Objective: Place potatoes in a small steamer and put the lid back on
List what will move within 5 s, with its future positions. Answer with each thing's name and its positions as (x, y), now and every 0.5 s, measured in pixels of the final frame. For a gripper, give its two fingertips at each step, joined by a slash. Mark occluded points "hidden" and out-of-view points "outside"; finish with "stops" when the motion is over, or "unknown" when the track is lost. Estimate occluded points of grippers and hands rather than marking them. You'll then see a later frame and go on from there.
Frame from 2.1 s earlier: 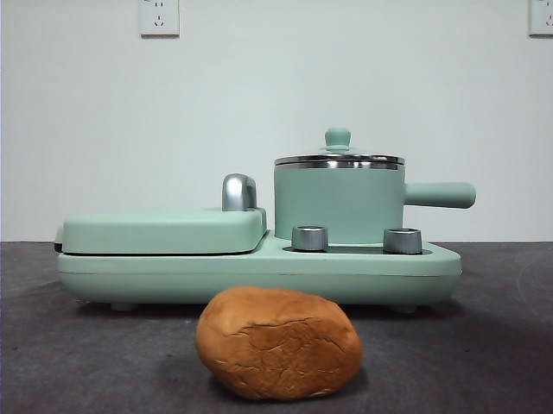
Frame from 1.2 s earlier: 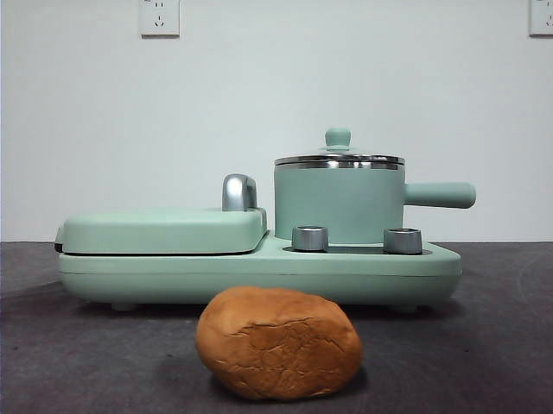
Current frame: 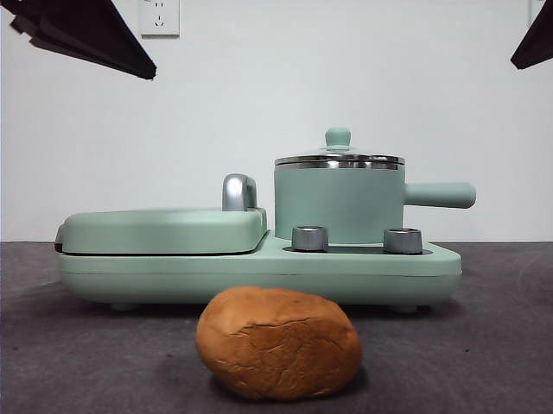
glass lid with green knob: (340, 152) (340, 152) (340, 152) (340, 152) (340, 152) (340, 152) (340, 152) (340, 152) (337, 142) (320, 99) (274, 56)
left gripper: (151, 78)/(156, 72) (154, 76)/(175, 67) (191, 67)/(218, 61) (257, 80)/(286, 71) (298, 94)/(328, 86) (329, 114)/(359, 108) (333, 142)/(361, 138) (338, 143)/(355, 140) (335, 131)/(353, 127) (317, 83)/(336, 78) (274, 37)/(293, 31)
right gripper: (514, 65)/(520, 68) (513, 75)/(542, 79) (515, 76)/(546, 80) (515, 76)/(548, 81) (515, 76)/(547, 81) (514, 75)/(547, 80) (514, 74)/(547, 80) (514, 74)/(547, 80) (514, 74)/(547, 80) (514, 74)/(547, 80) (505, 72)/(536, 78)

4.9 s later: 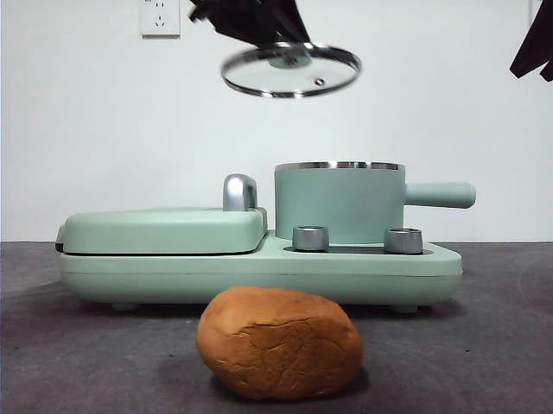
glass lid with green knob: (291, 69) (225, 35) (138, 47) (97, 30) (95, 30) (91, 31) (87, 34) (87, 34) (89, 41) (96, 41) (96, 42)
brown potato: (278, 343) (278, 343) (278, 343) (278, 343) (278, 343) (280, 341) (351, 229) (372, 69) (345, 103) (334, 168) hidden
left gripper: (290, 51)/(310, 45) (227, 15)/(246, 9) (146, 22)/(168, 17) (105, 0)/(126, 0) (103, 0)/(124, 0) (99, 0)/(121, 0) (96, 3)/(118, 0) (96, 3)/(118, 0) (98, 15)/(122, 8) (105, 16)/(128, 9) (104, 17)/(128, 10)
right gripper: (514, 74)/(547, 80) (473, 71)/(497, 78) (394, 109)/(409, 115) (319, 225)/(338, 220) (301, 319)/(328, 298) (309, 363)/(330, 342) (370, 235)/(392, 220) (369, 67)/(409, 60) (340, 103)/(373, 98) (332, 169)/(364, 167) (324, 184)/(353, 184)

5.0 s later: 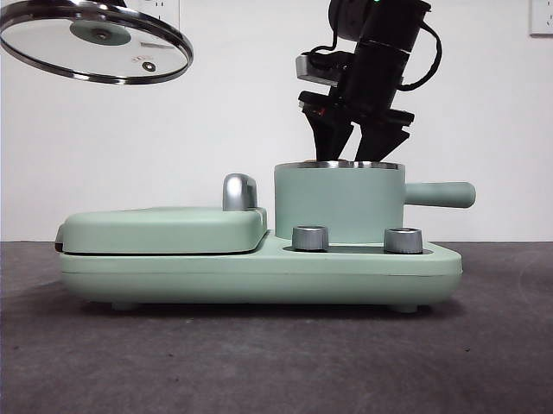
glass lid with green knob: (96, 41) (93, 46) (120, 53) (189, 73) (266, 89) (322, 111) (339, 128) (339, 147) (340, 151) stops
left gripper: (105, 16)/(128, 9) (102, 20)/(125, 13) (127, 28)/(150, 21) (194, 50)/(215, 44) (266, 70)/(286, 63) (320, 96)/(337, 90) (336, 113)/(354, 108) (335, 139)/(353, 135) (337, 143)/(355, 139) (335, 144)/(354, 141) (304, 104)/(338, 90)
right gripper: (324, 184)/(353, 184) (323, 142)/(358, 151) (361, 58)/(395, 69) (439, 24)/(477, 35) (499, 4)/(536, 16) outside outside outside outside outside outside

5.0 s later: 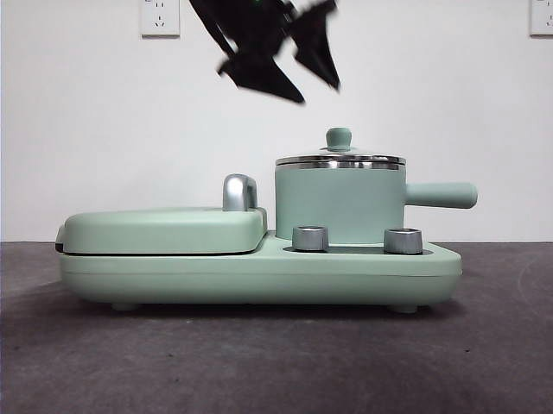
left gripper: (302, 102)/(338, 88) (208, 44)/(243, 21) (73, 82)/(117, 49) outside outside outside outside outside outside outside outside
right gripper: outside outside outside (514, 84)/(551, 92) (524, 78)/(534, 82) (521, 75)/(529, 78) (516, 69)/(524, 74) (516, 69)/(524, 73) (516, 69)/(524, 73) outside outside

